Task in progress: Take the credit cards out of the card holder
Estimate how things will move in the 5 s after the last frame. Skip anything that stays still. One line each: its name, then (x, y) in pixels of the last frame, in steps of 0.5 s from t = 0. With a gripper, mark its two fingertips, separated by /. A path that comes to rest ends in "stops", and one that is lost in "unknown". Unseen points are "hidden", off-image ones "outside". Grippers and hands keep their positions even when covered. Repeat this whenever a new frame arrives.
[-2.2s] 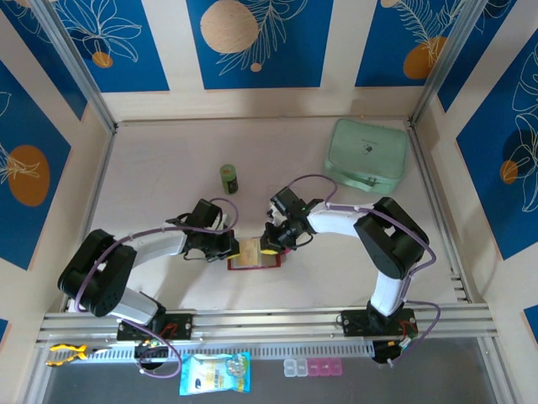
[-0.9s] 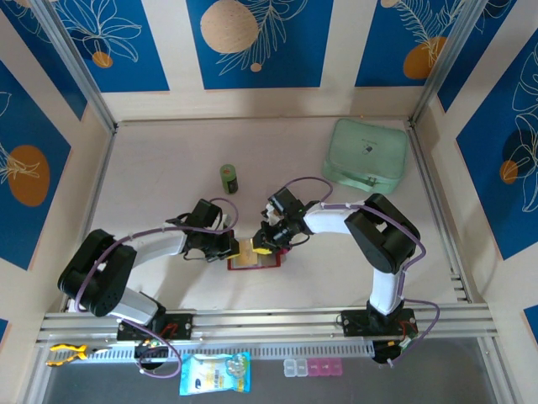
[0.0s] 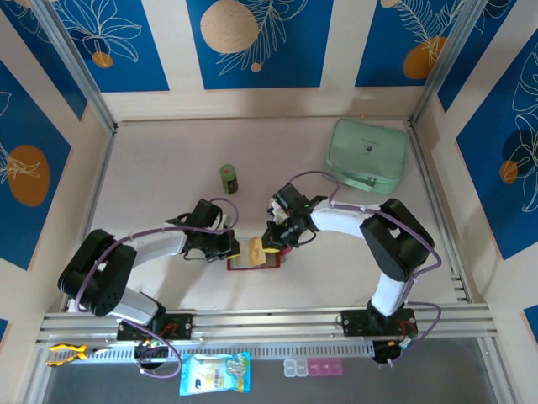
gold credit card: (257, 251) (261, 252) (261, 252) (262, 251) (269, 240) (281, 225) (285, 203) (284, 195) (284, 197) (283, 203) (282, 205)
robot's left gripper: (239, 252)/(239, 251) (239, 252)/(239, 252) (239, 252)/(239, 251) (239, 251)/(239, 251) (238, 252)/(239, 251) (235, 248)/(240, 246) (236, 240)/(240, 238) (233, 238)/(238, 236) (234, 234)/(239, 231) stops
robot's right gripper: (267, 245)/(268, 246) (271, 244)/(271, 245) (268, 245)/(271, 246) (267, 248)/(269, 248) (269, 240)/(269, 240) (292, 221)/(292, 221) (299, 200)/(299, 200) (297, 189)/(297, 189) (297, 192)/(297, 192) (296, 194)/(297, 191) (284, 190)/(287, 187)

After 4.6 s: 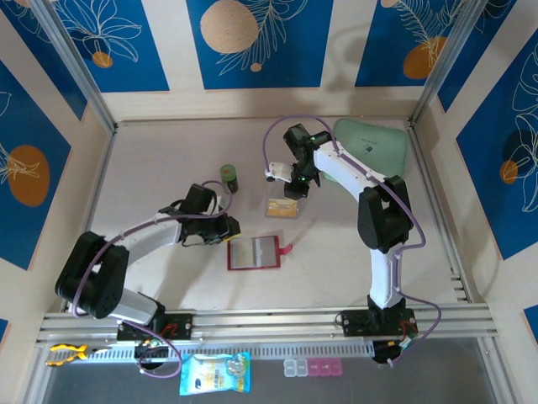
robot's left gripper: (234, 233)/(239, 230) (234, 235)/(237, 233) (231, 245)/(232, 244) (229, 250)/(229, 250) (228, 253)/(228, 253) (228, 254)/(228, 254) (228, 253)/(229, 253) (229, 252)/(229, 252) (228, 246)/(230, 246) (236, 246)/(242, 244) (241, 247)/(246, 245)
robot's right gripper: (295, 194)/(296, 190) (278, 194)/(281, 192) (263, 223)/(265, 223) (251, 235)/(256, 236) (245, 241)/(253, 242) (242, 243)/(249, 244) (247, 245)/(254, 247) (252, 243)/(259, 245) (253, 244)/(260, 246) (253, 244)/(260, 246) (255, 240)/(262, 241)

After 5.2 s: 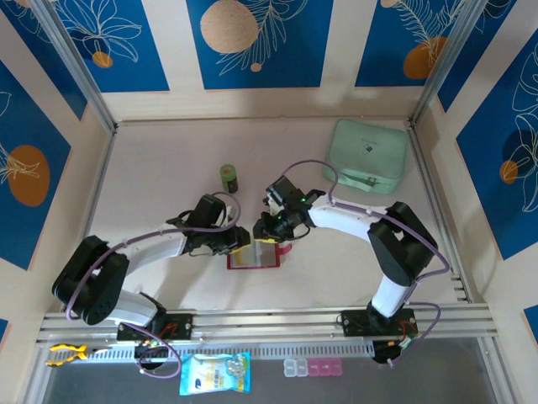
robot's left gripper: (244, 244)/(251, 241) (256, 244)/(266, 240) (261, 250)/(274, 247) (262, 247)/(275, 244) (246, 239)/(258, 236) (232, 249)/(235, 247) (232, 249)/(232, 249) stops
robot's right gripper: (260, 233)/(267, 235) (279, 233)/(286, 235) (289, 236)/(296, 238) (290, 236)/(298, 238) (274, 235)/(281, 238) (260, 242)/(267, 244) (252, 244)/(259, 246) stops

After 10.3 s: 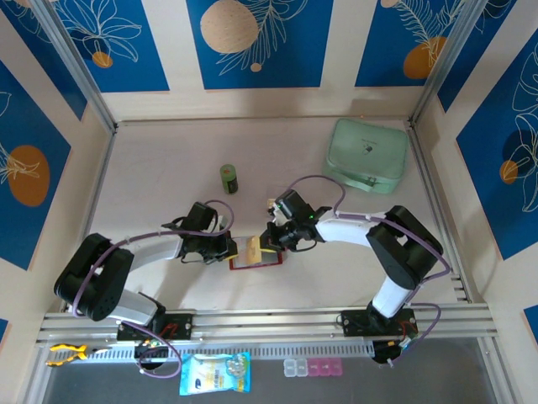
gold credit card: (254, 250) (261, 249) (262, 248) (262, 248) (263, 245) (274, 227) (284, 202) (285, 192) (283, 198) hidden hidden
robot's right gripper: (264, 243)/(264, 243) (271, 238)/(271, 238) (270, 239)/(270, 239) (267, 239)/(270, 240) (269, 239)/(270, 239) (283, 222)/(283, 222) (298, 199)/(298, 198) (295, 185)/(295, 185) (295, 193)/(295, 192) (294, 193)/(295, 190) (276, 208)/(277, 207)

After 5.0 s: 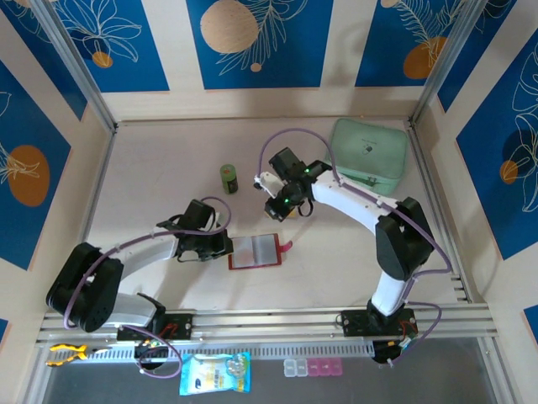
robot's left gripper: (231, 249)/(232, 249) (230, 250)/(231, 250) (230, 253)/(230, 253) (230, 253)/(230, 253) (230, 253)/(230, 253) (230, 253)/(230, 253) (230, 253)/(230, 253) (229, 253)/(229, 253) (227, 253)/(227, 253) (229, 242)/(234, 239) (236, 246)/(243, 243)
robot's right gripper: (275, 208)/(276, 208) (255, 226)/(255, 226) (245, 241)/(252, 241) (241, 243)/(250, 244) (244, 247)/(253, 247) (253, 246)/(261, 247) (249, 243)/(256, 244) (246, 247)/(253, 248) (252, 247)/(259, 248) stops

